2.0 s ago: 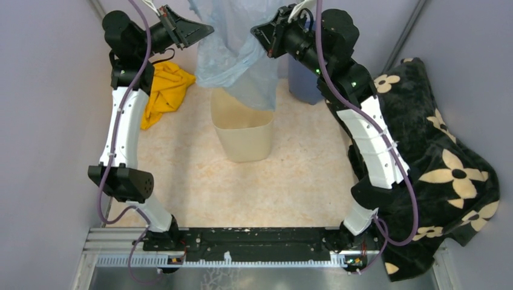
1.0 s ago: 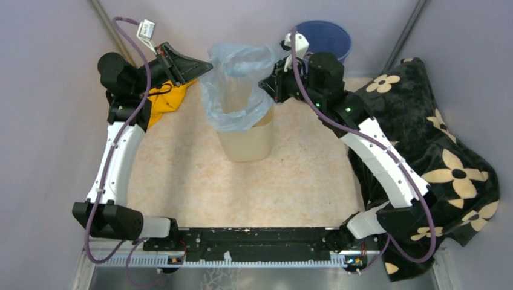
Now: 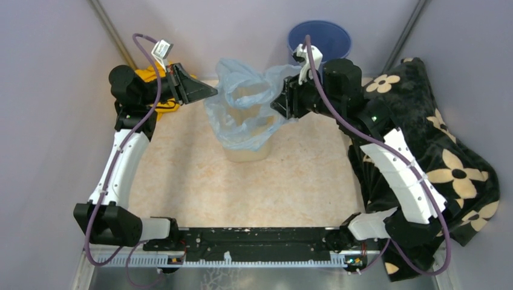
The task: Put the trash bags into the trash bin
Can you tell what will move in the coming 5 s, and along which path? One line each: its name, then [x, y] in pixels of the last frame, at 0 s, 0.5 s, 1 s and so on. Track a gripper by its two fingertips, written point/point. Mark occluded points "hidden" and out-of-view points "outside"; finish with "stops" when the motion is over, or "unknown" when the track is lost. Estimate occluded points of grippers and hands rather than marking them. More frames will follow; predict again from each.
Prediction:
light blue trash bag: [248, 103] [251, 103] [254, 102] [256, 100] [253, 96] [250, 92] [250, 90] [250, 89] [259, 84] [270, 73] [271, 79]
robot's left gripper: [216, 90]/[216, 90] [217, 91]/[217, 91] [219, 91]/[219, 91] [220, 91]/[220, 91] [220, 92]/[220, 92] [219, 91]/[219, 91] [219, 93]/[219, 93] [224, 93]/[224, 93] [224, 91]/[223, 91] [223, 87]/[223, 87] [213, 59]/[215, 60]
robot's right gripper: [272, 103]/[281, 99] [282, 103]/[297, 90] [250, 127]/[250, 127] [242, 122]/[243, 122] [233, 97]/[233, 97] [235, 96]/[235, 96] [212, 95]/[212, 95] [232, 106]/[233, 106] [259, 101]/[259, 101] [272, 76]/[272, 76] [274, 93]/[274, 93]

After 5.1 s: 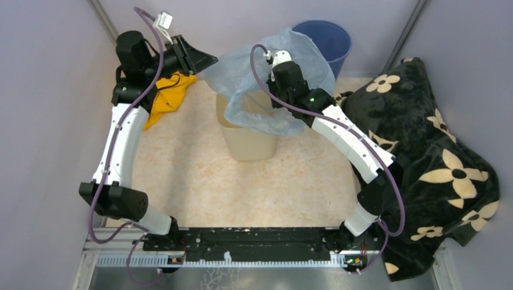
light blue trash bag: [271, 83] [276, 89] [282, 95] [281, 96] [275, 97] [267, 98] [255, 94] [254, 98] [253, 100] [253, 103] [254, 99]
robot's left gripper: [213, 58]/[216, 58] [224, 84]/[227, 83] [245, 89]/[248, 88] [256, 107]/[258, 106] [247, 118]/[251, 118] [226, 107]/[236, 106] [210, 97]/[220, 96] [218, 98]/[224, 99] [225, 115]/[229, 115] [220, 118]/[225, 119] [217, 118]/[222, 119]
robot's right gripper: [275, 94]/[275, 94] [275, 93]/[275, 93] [273, 94]/[273, 94] [272, 95]/[272, 95] [264, 96]/[265, 96] [258, 104]/[258, 104] [242, 109]/[242, 109] [243, 117]/[243, 116] [239, 113]/[245, 110] [246, 109]/[257, 104] [248, 104]/[260, 102]

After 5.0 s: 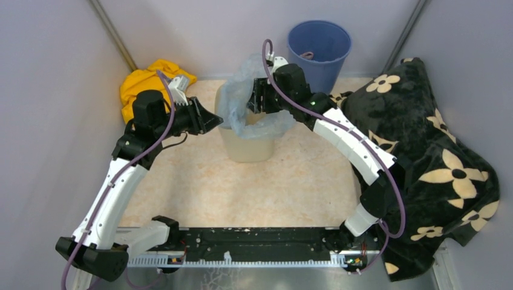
robot's left gripper: [217, 118]/[222, 119] [217, 118]/[221, 119] [216, 118]/[221, 119] [216, 119]/[220, 119] [216, 119]/[220, 119] [213, 117]/[217, 118] [213, 117]/[217, 118] [210, 116]/[221, 118] [210, 118]/[221, 120] [209, 114]/[221, 114] [199, 98]/[212, 100]
robot's right gripper: [248, 105]/[261, 103] [244, 101]/[257, 100] [243, 102]/[254, 102] [245, 96]/[245, 96] [237, 87]/[237, 87] [237, 82]/[245, 82] [242, 101]/[255, 102] [236, 103]/[240, 104] [233, 97]/[233, 97] [225, 84]/[225, 84] [219, 85]/[219, 85]

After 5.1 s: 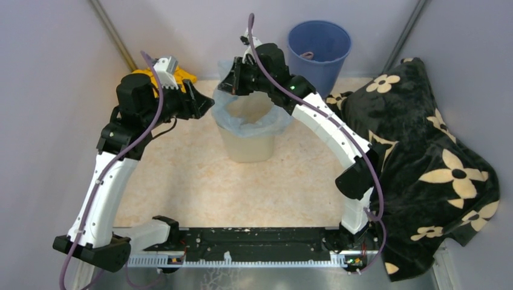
light blue trash bag: [252, 99] [251, 99] [251, 99] [251, 99] [250, 99] [249, 99] [247, 99] [244, 99] stops
robot's left gripper: [199, 99]/[213, 100] [205, 106]/[218, 107] [210, 103]/[217, 104] [212, 106]/[215, 106] [209, 110]/[213, 110] [204, 108]/[208, 108] [204, 110]/[207, 110] [203, 116]/[206, 115] [205, 120]/[208, 120] [203, 120]/[206, 119] [190, 126]/[203, 122]
robot's right gripper: [219, 87]/[219, 87] [216, 88]/[216, 88] [211, 91]/[211, 91] [217, 97]/[224, 96] [279, 97]/[290, 99] [295, 113]/[304, 118] [289, 117]/[297, 122] [286, 115]/[293, 120] [280, 115]/[286, 120] [278, 120]/[279, 121] [278, 121]/[278, 121]

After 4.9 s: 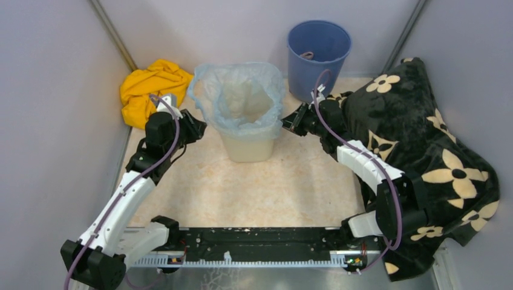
light blue trash bag: [240, 99] [240, 99] [239, 99] [238, 101] [241, 104] [242, 107] [243, 107] [244, 110] stops
robot's left gripper: [198, 125]/[205, 123] [181, 116]/[197, 111] [190, 112]/[201, 108] [198, 120]/[198, 120] [203, 131]/[203, 131] [208, 133]/[208, 133] [207, 129]/[208, 129] [208, 125]/[208, 125] [208, 125]/[209, 125] [194, 124]/[207, 119] [192, 134]/[204, 128]
robot's right gripper: [278, 122]/[278, 123] [277, 121]/[278, 122] [276, 120]/[277, 121] [276, 121]/[277, 121] [277, 122]/[277, 123] [278, 131]/[278, 131] [282, 133]/[282, 133] [287, 145]/[287, 145] [286, 152]/[286, 152] [285, 137]/[292, 138] [306, 96]/[315, 99]

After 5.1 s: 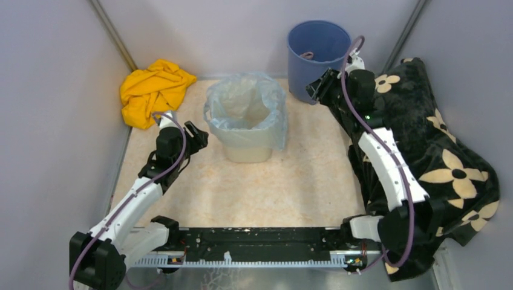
light blue trash bag: [246, 111] [246, 111] [245, 111] [240, 109] [239, 107] [238, 108] [236, 109] [235, 107] stops
beige trash bin: [244, 123] [244, 123] [243, 122] [238, 118] [238, 116] [236, 116] [234, 116] [233, 115] stops
robot's left gripper: [194, 139]/[206, 133] [205, 160]/[217, 154] [218, 161]/[232, 156] [215, 158]/[230, 151] [201, 151]/[215, 143] [201, 151]/[215, 142] [209, 160]/[221, 152] [208, 151]/[220, 142] [193, 145]/[206, 136] stops
robot's right gripper: [305, 87]/[314, 90] [286, 89]/[295, 93] [266, 94]/[273, 97] [268, 124]/[275, 127] [277, 118]/[287, 120] [275, 101]/[281, 105] [264, 101]/[267, 104] [259, 122]/[262, 124] [266, 121]/[277, 121] [276, 76]/[288, 75] [243, 96]/[252, 84]

